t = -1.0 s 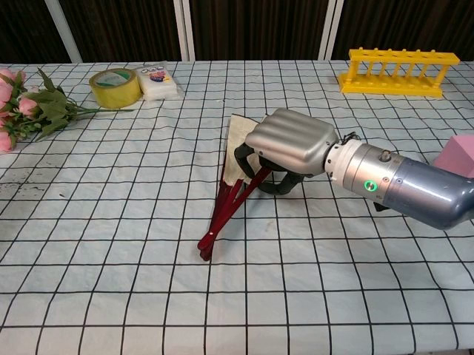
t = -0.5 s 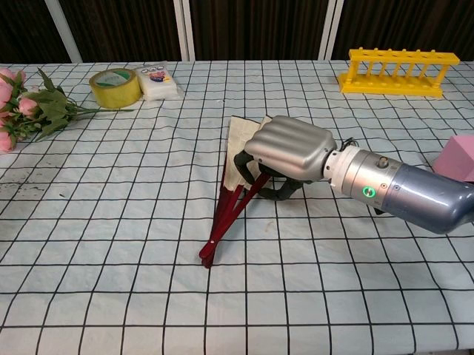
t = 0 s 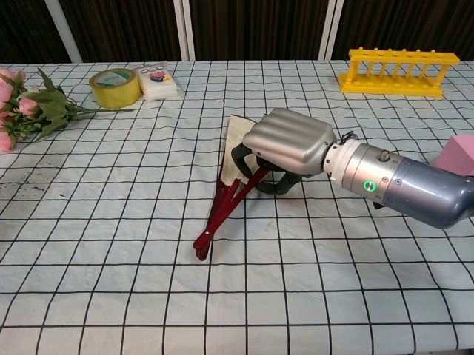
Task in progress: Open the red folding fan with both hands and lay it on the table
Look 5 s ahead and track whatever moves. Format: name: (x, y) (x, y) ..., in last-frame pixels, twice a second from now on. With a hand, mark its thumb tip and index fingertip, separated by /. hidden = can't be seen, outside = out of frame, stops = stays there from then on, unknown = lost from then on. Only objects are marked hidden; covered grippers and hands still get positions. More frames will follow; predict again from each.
red folding fan: (238, 171) (225, 152) (212, 127) (208, 114) (207, 113) (207, 111) (204, 110) (206, 99) (205, 80) (218, 60) (239, 49)
left robot hand: outside outside outside outside (107, 124)/(124, 80) (139, 143)/(154, 106) (164, 154)/(177, 117) (184, 135)/(189, 102) (176, 102)/(175, 71) (164, 71)/(160, 33) (157, 61)/(153, 22)
right robot hand: (256, 186)/(250, 177) (247, 163)/(241, 155) (234, 131)/(224, 119) (228, 112)/(213, 94) (223, 99)/(207, 79) (223, 93)/(207, 71) (220, 89)/(204, 67) (222, 84)/(211, 61) (230, 76)/(222, 52) (261, 53)/(257, 29) (311, 28)/(315, 9)

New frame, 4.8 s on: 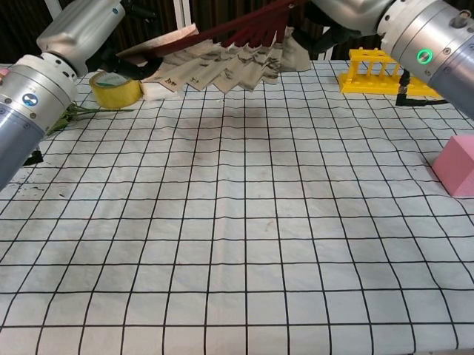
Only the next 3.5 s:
red folding fan: (233, 50) (248, 47) (248, 59) (253, 72) (247, 107) (239, 136) (236, 145) (233, 146)
left robot hand: (160, 61)/(156, 21) (153, 61)/(149, 24) (141, 67)/(140, 43) (150, 83)/(146, 62) (146, 113)/(146, 96) (136, 154)/(149, 121) (108, 173)/(135, 108) (82, 175)/(118, 89)
right robot hand: (294, 33)/(305, 10) (335, 21)/(330, 6) (350, 32)/(346, 16) (368, 51)/(363, 38) (390, 93)/(369, 46) (414, 137)/(377, 64) (430, 158)/(388, 78) (436, 164)/(394, 80)

